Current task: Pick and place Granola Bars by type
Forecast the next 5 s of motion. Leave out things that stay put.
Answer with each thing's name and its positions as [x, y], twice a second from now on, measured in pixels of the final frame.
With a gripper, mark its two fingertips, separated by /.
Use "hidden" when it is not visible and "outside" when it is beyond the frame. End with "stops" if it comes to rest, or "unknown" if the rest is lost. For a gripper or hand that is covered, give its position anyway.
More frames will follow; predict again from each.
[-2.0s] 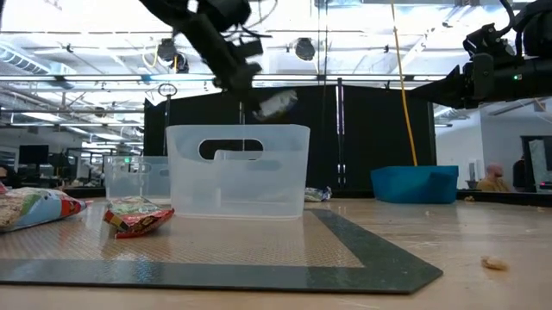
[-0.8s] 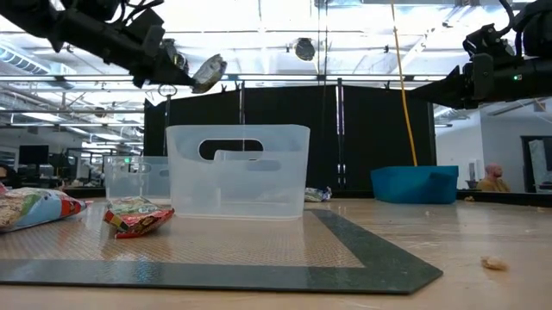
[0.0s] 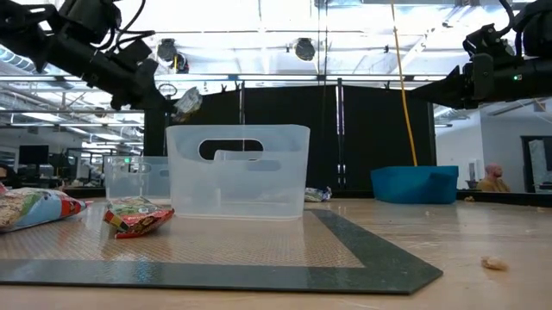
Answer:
silver wrapped granola bar: [186, 103] [176, 110] [174, 105] [162, 124] [146, 150] [143, 162] [143, 164] [144, 170] [145, 179] [146, 187] [146, 189]
robot's left gripper: [176, 110]/[176, 110] [168, 117]/[168, 117] [161, 114]/[161, 114] [152, 128]/[152, 128] [144, 144]/[144, 144] [138, 156]/[138, 155] [138, 157]/[138, 157] [136, 158]/[139, 155] [143, 147]/[147, 143] [152, 126]/[154, 123] [152, 126]/[154, 123]
robot's right gripper: [412, 105]/[412, 106] [412, 106]/[412, 106] [412, 105]/[412, 106] [412, 105]/[412, 106] [412, 105]/[412, 106] [412, 105]/[412, 106] [412, 105]/[412, 106] [412, 105]/[412, 106] [412, 105]/[412, 106] [413, 83]/[413, 83] [414, 74]/[414, 74]

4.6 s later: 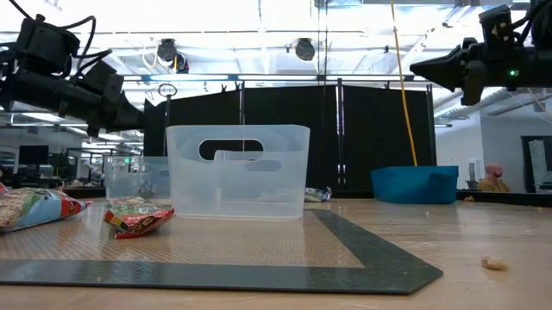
blue and white granola bar: [305, 194] [305, 194] [305, 194] [305, 194] [305, 194] [305, 194] [304, 192] [304, 189] [306, 177] [314, 186] [322, 195]
purple and yellow granola bar: [309, 196] [309, 196] [309, 196] [309, 196] [309, 196] [309, 196] [309, 196] [307, 194] [300, 184] [306, 191] [312, 197]
robot's right gripper: [413, 80]/[413, 80] [415, 67]/[415, 67] [428, 33]/[428, 33] [344, 113]/[344, 113] [329, 176]/[331, 175] [318, 197]/[323, 193] [322, 200]/[323, 199] [320, 194]/[320, 194] [321, 171]/[321, 171] [328, 184]/[330, 182] [338, 193]/[342, 190]

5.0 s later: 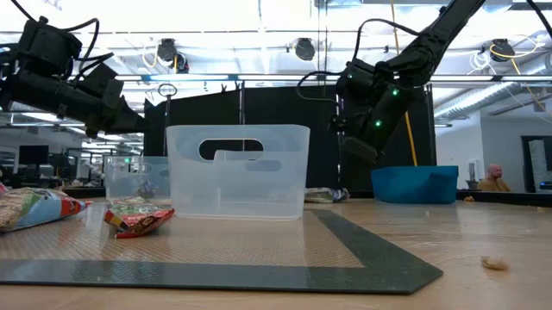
blue and white granola bar: [322, 195] [320, 195] [319, 195] [321, 193] [300, 158] [278, 119] [266, 94] [261, 80] [265, 85] [267, 82] [275, 81]
robot's left gripper: [151, 131]/[153, 128] [151, 131]/[153, 128] [150, 131]/[153, 129] [150, 133]/[153, 130] [153, 128]/[155, 125] [171, 108]/[172, 99] [190, 102]/[191, 88] [225, 97]/[224, 93] [226, 91]/[222, 85] [231, 91]/[230, 86] [248, 94]/[251, 89]
robot's right gripper: [338, 193]/[342, 190] [340, 201]/[342, 197] [335, 204]/[337, 199] [339, 201]/[339, 201] [324, 155]/[324, 155] [300, 104]/[300, 104] [291, 81]/[291, 81] [291, 81]/[291, 81] [292, 82]/[292, 82] [290, 75]/[290, 75] [286, 70]/[286, 70]

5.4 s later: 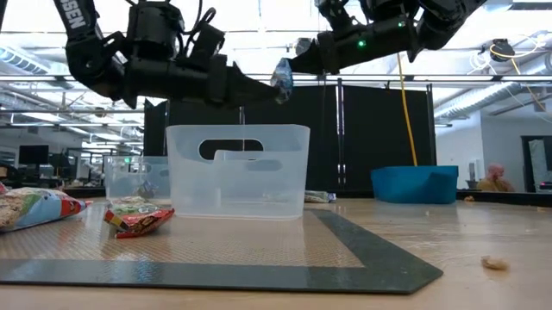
blue and white granola bar: [282, 81] [287, 96] [288, 103] [286, 104] [285, 105] [282, 105] [281, 105] [281, 104] [247, 99] [199, 108] [186, 114]
robot's left gripper: [272, 93]/[278, 89] [270, 96]/[276, 96] [278, 74]/[278, 64] [294, 96]/[298, 76] [286, 94]/[290, 73] [283, 96]/[287, 77] [285, 88]/[285, 86] [285, 86]/[285, 85] [253, 82]/[254, 81] [204, 94]/[204, 93] [189, 100]/[189, 99]
robot's right gripper: [285, 74]/[285, 74] [285, 87]/[285, 87] [284, 84]/[284, 84] [284, 83]/[284, 83] [285, 88]/[285, 88] [285, 87]/[285, 87] [285, 88]/[285, 88] [289, 98]/[289, 97] [308, 103]/[315, 98] [333, 102]/[339, 98] [377, 78]/[377, 81]

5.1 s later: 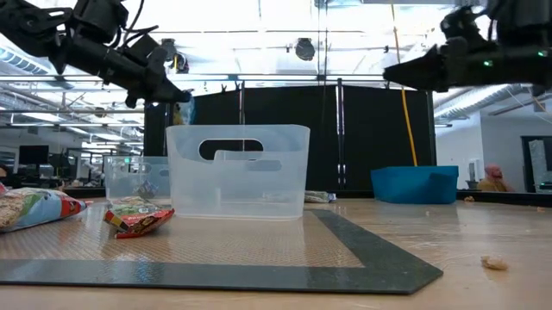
blue and white granola bar: [184, 115] [172, 129] [154, 146] [154, 148] [154, 149] [155, 158] [156, 170] [157, 183] [158, 189] stops
robot's left gripper: [188, 101]/[188, 100] [177, 115]/[177, 115] [160, 130]/[162, 129] [158, 130]/[164, 128] [158, 130]/[164, 128] [154, 133]/[168, 125] [166, 129]/[180, 116] [186, 103]/[193, 92] [186, 104]/[193, 93] stops
robot's right gripper: [384, 78]/[385, 81] [402, 76]/[402, 81] [402, 81]/[401, 86] [401, 83]/[401, 88] [401, 85]/[401, 90] [401, 85]/[401, 90] [398, 87]/[398, 93] [360, 121]/[363, 119] [330, 161]/[332, 159] [322, 194]/[325, 191] [318, 205]/[321, 202]

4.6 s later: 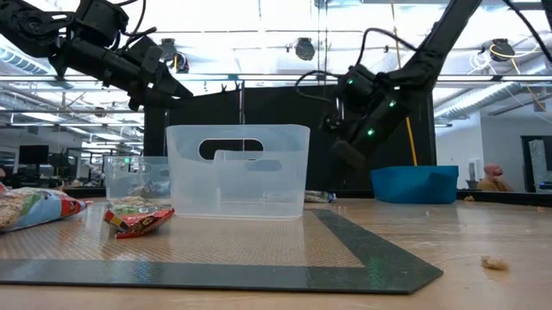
purple and yellow granola bar: [312, 197] [312, 197] [306, 192] [296, 171] [281, 129] [267, 86] [267, 87] [267, 88] [268, 90] [268, 93] [268, 95]
robot's left gripper: [185, 106]/[193, 96] [185, 107]/[192, 97] [184, 108]/[192, 98] [183, 110]/[191, 100] [193, 105]/[200, 94] [227, 93]/[232, 80] [232, 88]/[236, 73] [233, 96]/[239, 81] [234, 98]/[240, 81] [252, 101]/[259, 85] [258, 105]/[265, 90]
robot's right gripper: [318, 196]/[322, 193] [319, 206]/[322, 203] [322, 205]/[322, 205] [306, 171]/[306, 171] [290, 113]/[290, 113] [294, 102]/[294, 102] stops

